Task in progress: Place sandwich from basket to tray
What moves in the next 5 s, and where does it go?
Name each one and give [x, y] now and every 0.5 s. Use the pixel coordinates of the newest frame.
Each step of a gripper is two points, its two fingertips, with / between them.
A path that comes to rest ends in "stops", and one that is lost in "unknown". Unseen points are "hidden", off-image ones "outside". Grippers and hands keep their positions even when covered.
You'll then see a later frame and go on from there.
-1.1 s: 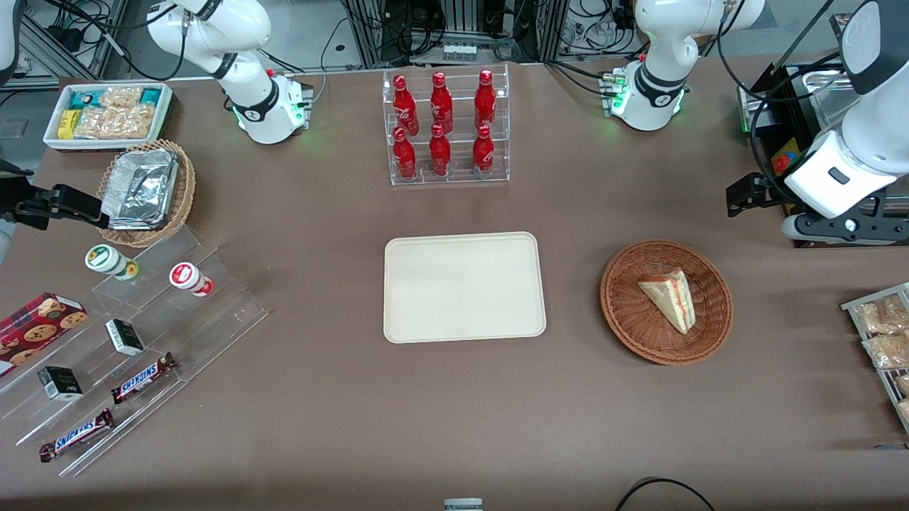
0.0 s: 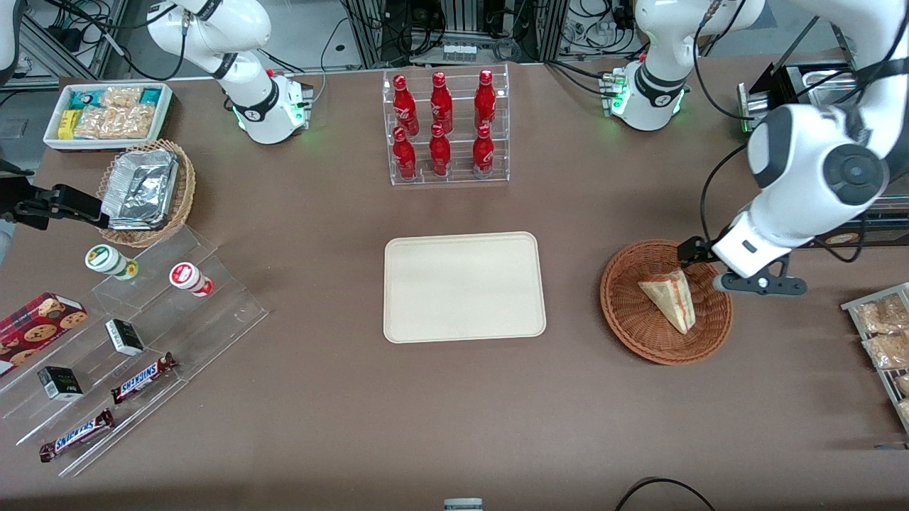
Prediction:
triangular sandwich: [670, 299] [670, 299] [670, 299] [670, 299] [671, 299] [669, 298] [630, 287] [553, 290] [513, 292] [481, 292] [467, 292]
gripper: [684, 265]/[731, 268] [669, 282]/[710, 276] [666, 293]/[695, 270] [659, 294]/[687, 272] [659, 296]/[677, 281] [669, 287]/[678, 281] [634, 271]/[641, 269] [553, 270]/[560, 269] [487, 273]/[494, 272] [462, 271]/[469, 270] [462, 276]/[468, 275]

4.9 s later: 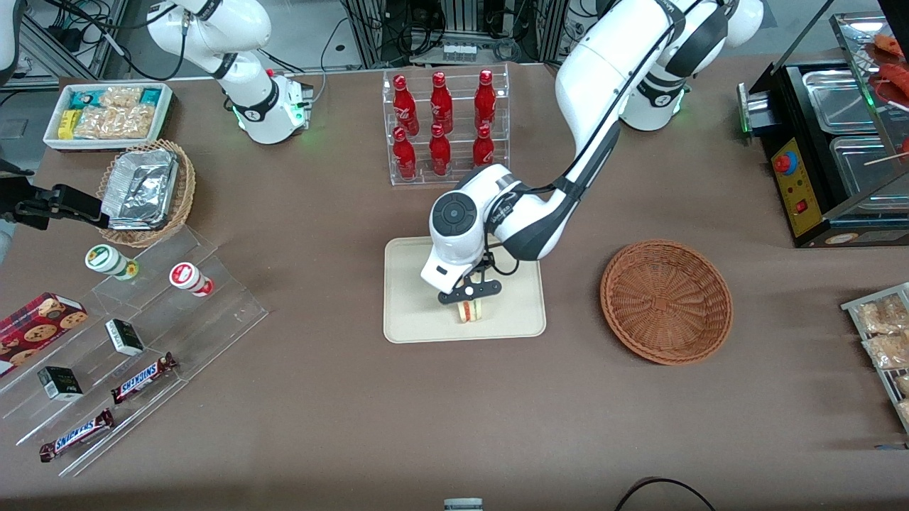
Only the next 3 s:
gripper: [462, 277]/[468, 275] [459, 278]/[465, 276] [446, 283]/[472, 276] [455, 282]/[497, 272] [521, 287]/[567, 280] [607, 280]/[655, 280] [680, 258]/[731, 264]

